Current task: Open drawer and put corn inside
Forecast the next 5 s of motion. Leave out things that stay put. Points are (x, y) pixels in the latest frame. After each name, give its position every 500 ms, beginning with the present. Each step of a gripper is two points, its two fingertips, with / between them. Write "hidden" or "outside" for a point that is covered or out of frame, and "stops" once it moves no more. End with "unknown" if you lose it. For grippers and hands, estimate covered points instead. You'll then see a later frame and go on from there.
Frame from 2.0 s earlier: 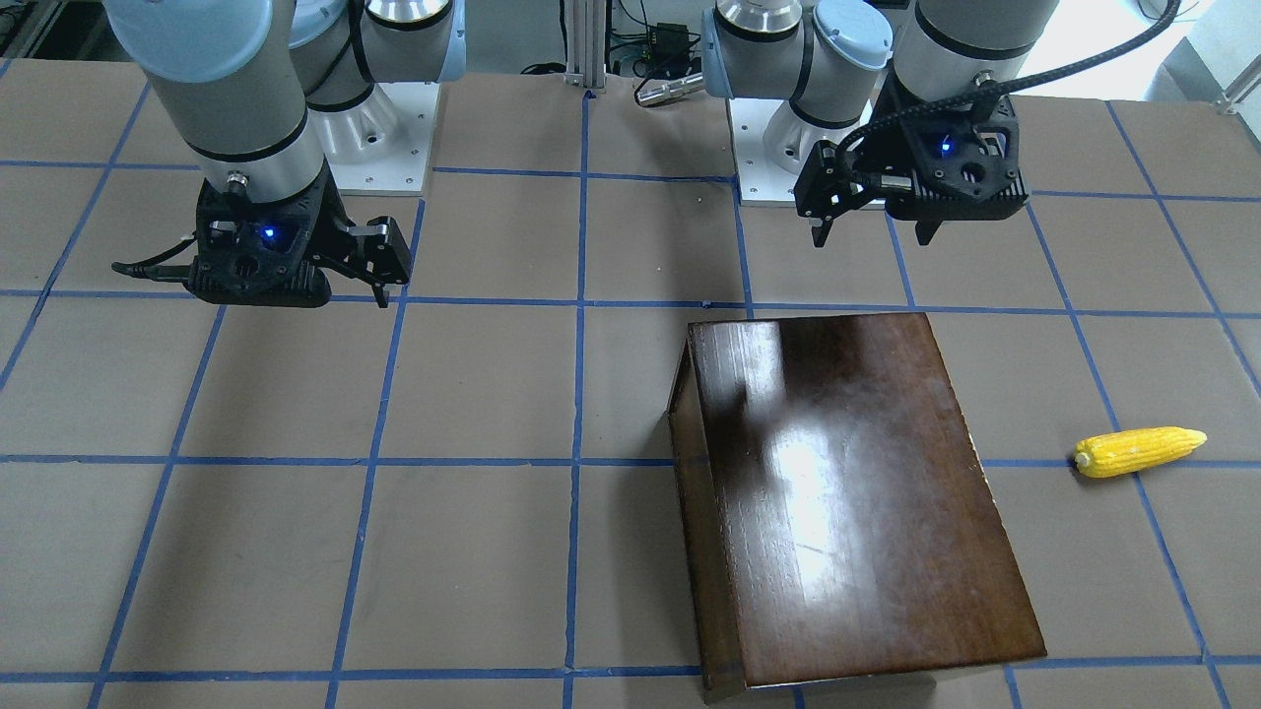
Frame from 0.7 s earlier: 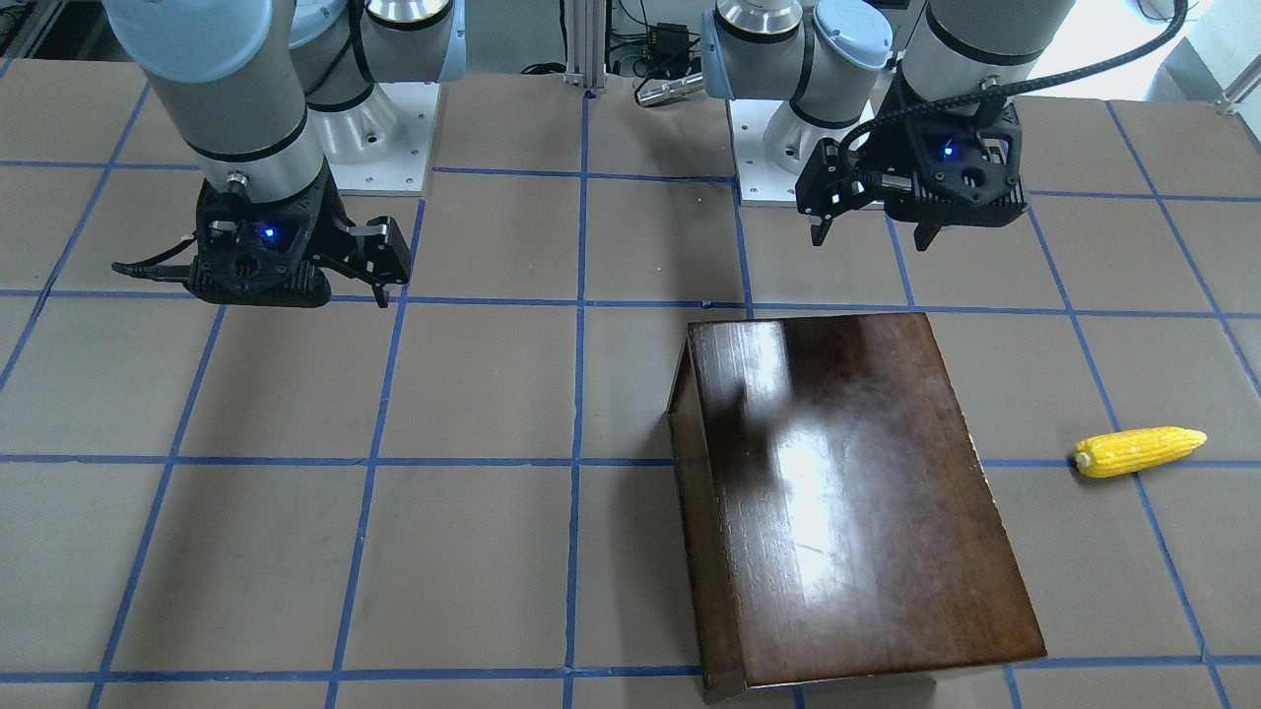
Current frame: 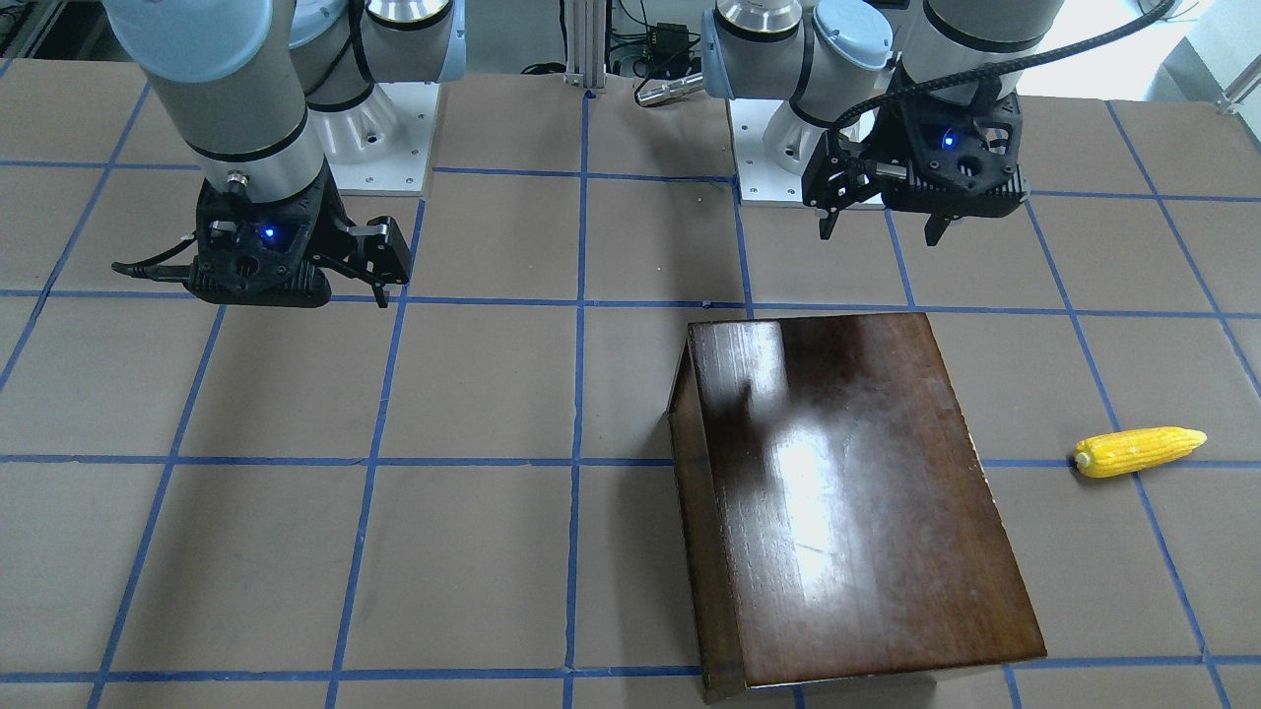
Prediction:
robot's left gripper: (921, 241)/(825, 235) (925, 246)/(828, 243) (935, 266)/(838, 263) (1000, 309)/(908, 311) (1097, 356)/(1018, 357) (1107, 424)/(1036, 419) (1079, 465)/(1013, 454) (1059, 473)/(999, 470) (1046, 477)/(989, 475) (1035, 478)/(978, 476) (1027, 481)/(972, 479)

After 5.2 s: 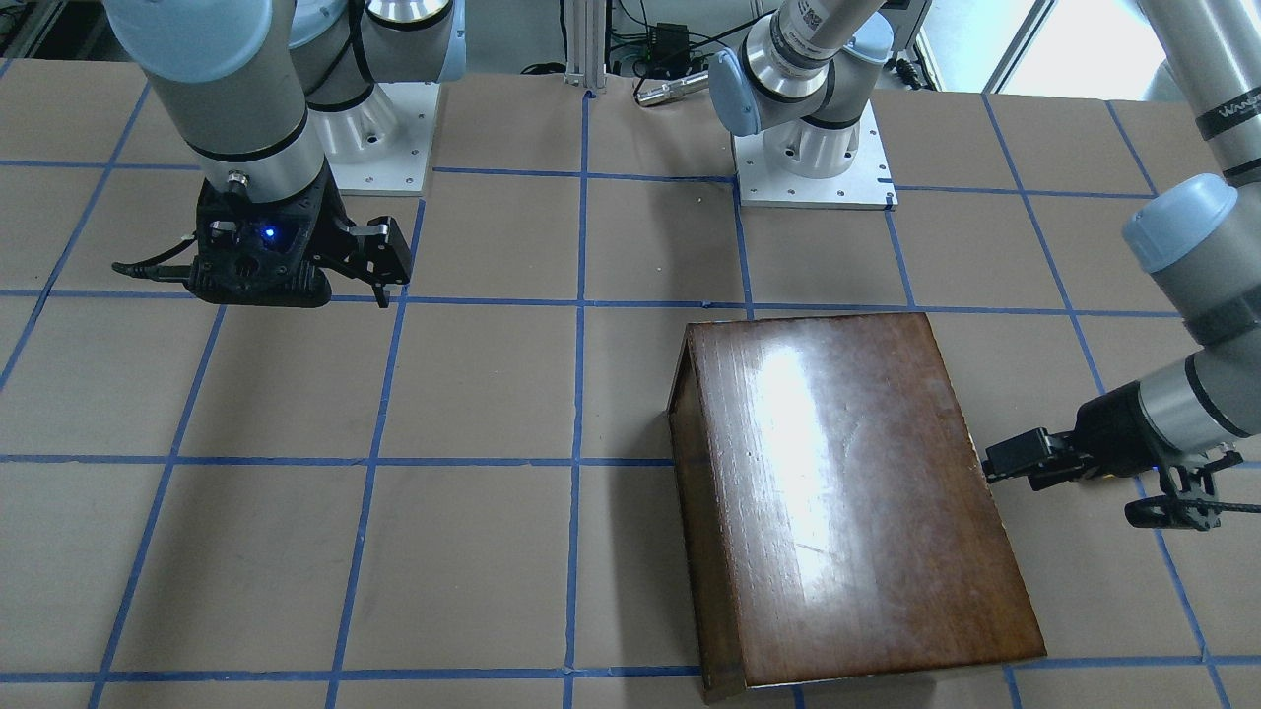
wooden drawer with pale interior: hidden hidden hidden (875, 496) (884, 496) (896, 496) (911, 495) (925, 494) (937, 494) (949, 493) (961, 492)
robot's left gripper: (1024, 482)/(970, 480) (1018, 485)/(964, 482) (1015, 485)/(962, 482) (1023, 484)/(968, 482) (1037, 478)/(981, 477) (1048, 475)/(990, 475) (1066, 468)/(1009, 470) (1076, 464)/(1020, 467) (1083, 462)/(1025, 464) (1099, 457)/(1041, 458) (1115, 455)/(1056, 456)

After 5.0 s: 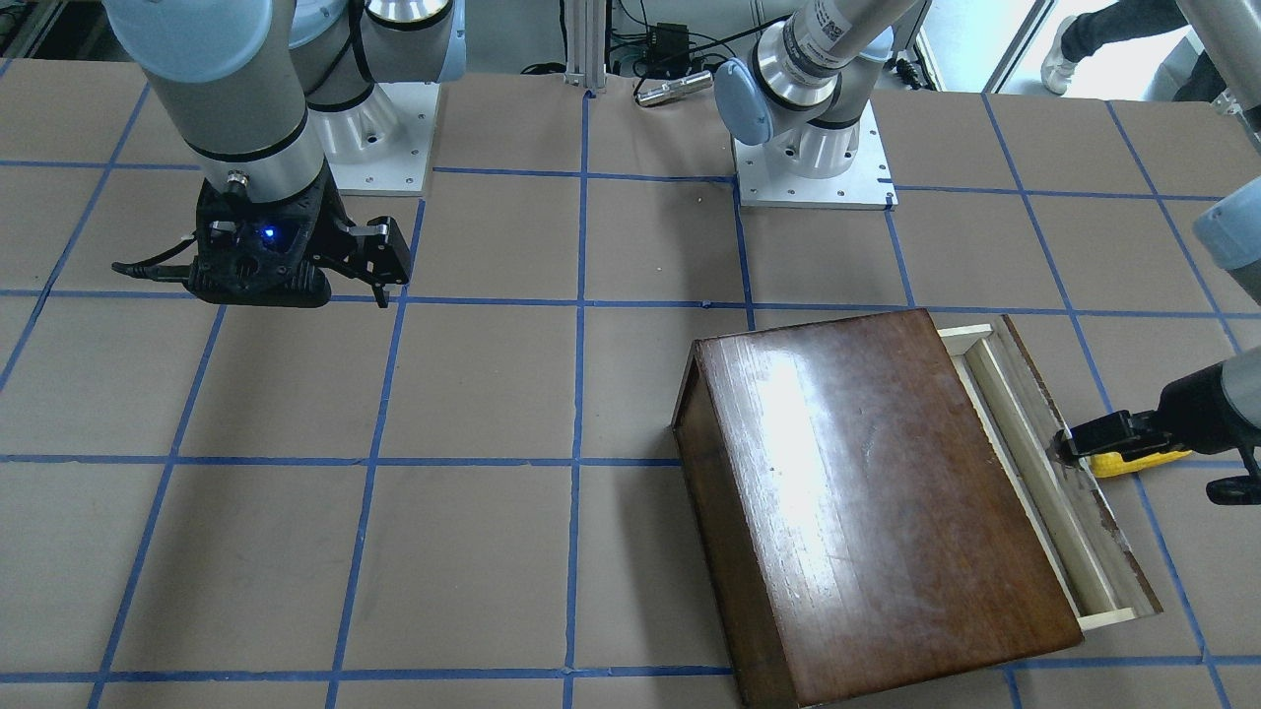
robot's left gripper: (1116, 454)/(1057, 456) (1124, 452)/(1064, 454) (1129, 452)/(1070, 454) (1136, 453)/(1076, 456) (1151, 453)/(1090, 455) (1184, 431)/(1119, 433) (1211, 417)/(1141, 408) (1214, 432)/(1141, 411) (1206, 426)/(1136, 422) (1187, 414)/(1127, 432) (1194, 404)/(1147, 433)

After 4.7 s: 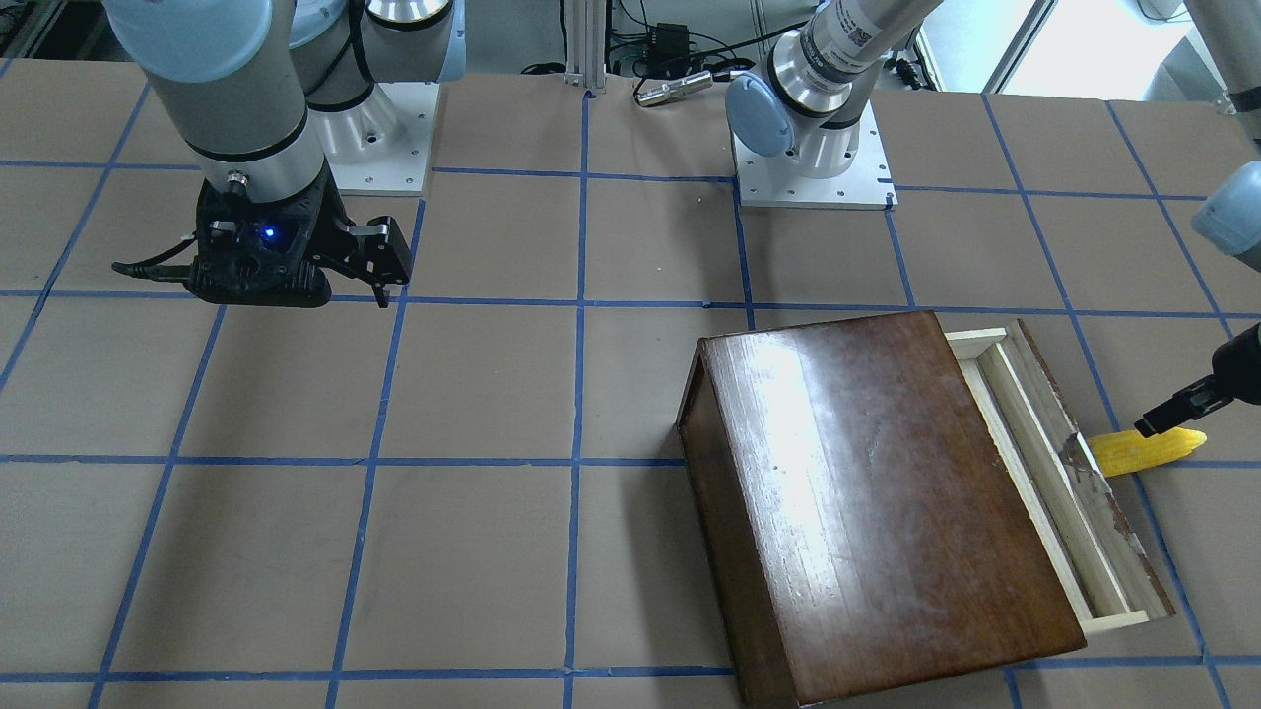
robot's left gripper: (1192, 405)/(1140, 431) (1193, 408)/(1148, 439) (1187, 416)/(1146, 449) (1180, 413)/(1151, 454) (1161, 406)/(1153, 461) (1146, 418)/(1153, 477) (1146, 427)/(1165, 488) (1139, 431)/(1170, 493) (1126, 438)/(1160, 499) (1117, 435)/(1149, 495) (1114, 457)/(1131, 487)

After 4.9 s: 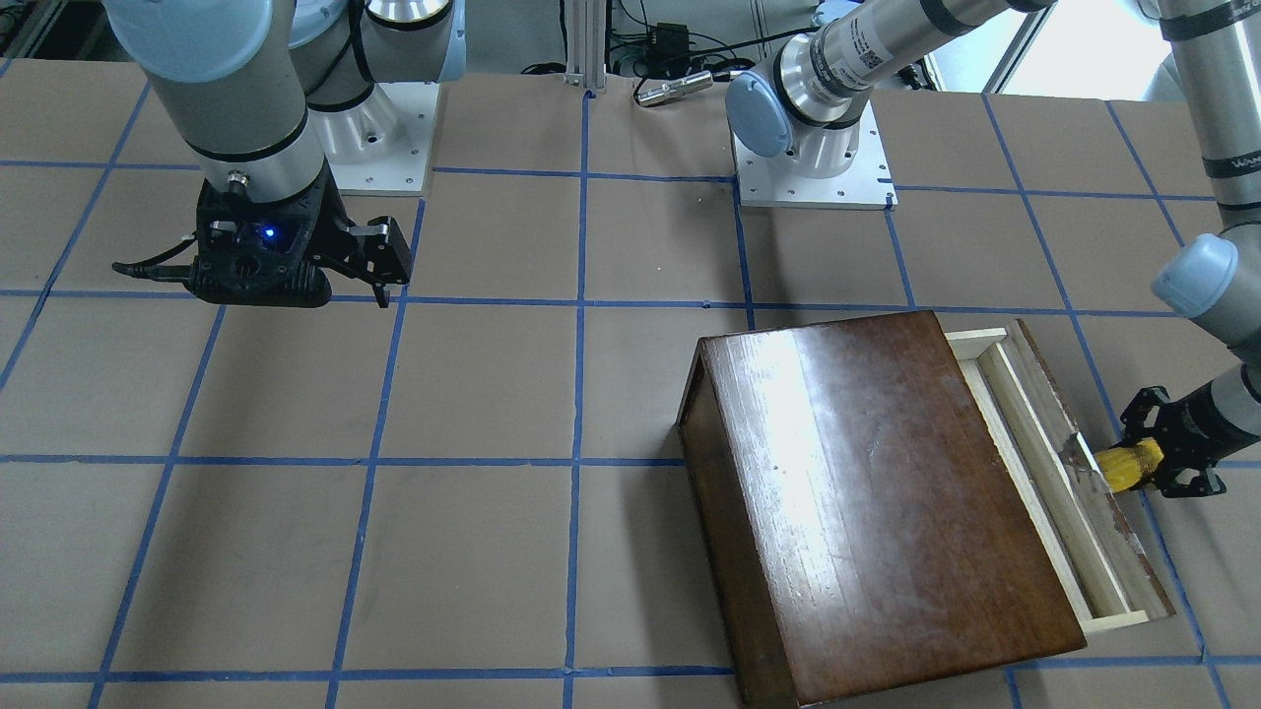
yellow corn cob: (1139, 463) (1137, 468) (1152, 467) (1177, 441) (1204, 410) (1205, 401) (1192, 402) (1179, 404) (1142, 422) (1105, 442) (1090, 456)
robot's left gripper: (1114, 450)/(1135, 489) (1117, 465)/(1128, 485) (1137, 463)/(1148, 482) (1191, 446)/(1205, 466) (1220, 409)/(1229, 432) (1200, 387)/(1194, 408) (1182, 384)/(1165, 400) (1157, 380)/(1133, 389) (1131, 395)/(1104, 397) (1095, 418)/(1068, 418) (1075, 445)/(1050, 446)

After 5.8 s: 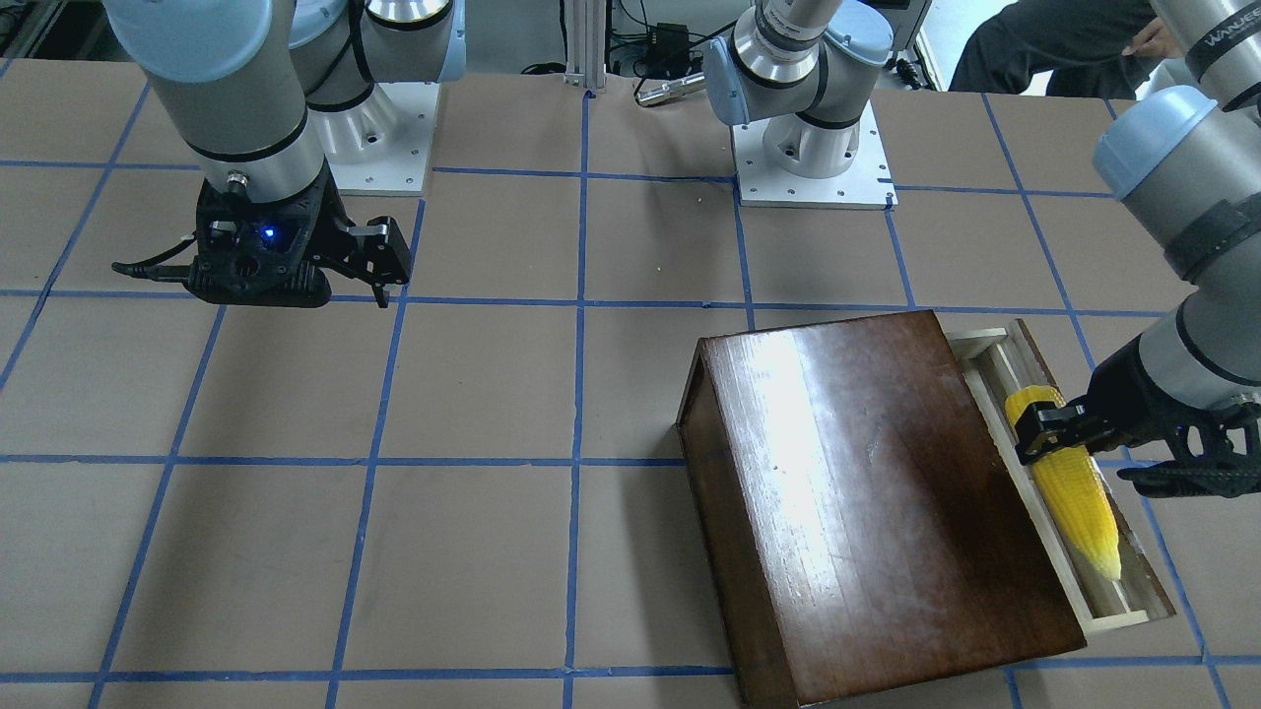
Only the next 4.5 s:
yellow corn cob: (1066, 481) (1031, 475) stops
robot's left gripper: (1064, 455)/(1021, 457) (1110, 439)/(1028, 443) (1191, 395)/(1086, 407) (1056, 373)/(947, 383) (933, 274)/(830, 275) (907, 219)/(809, 216) (936, 265)/(834, 263) (929, 270)/(829, 267) (924, 258)/(825, 254) (917, 258)/(819, 253)

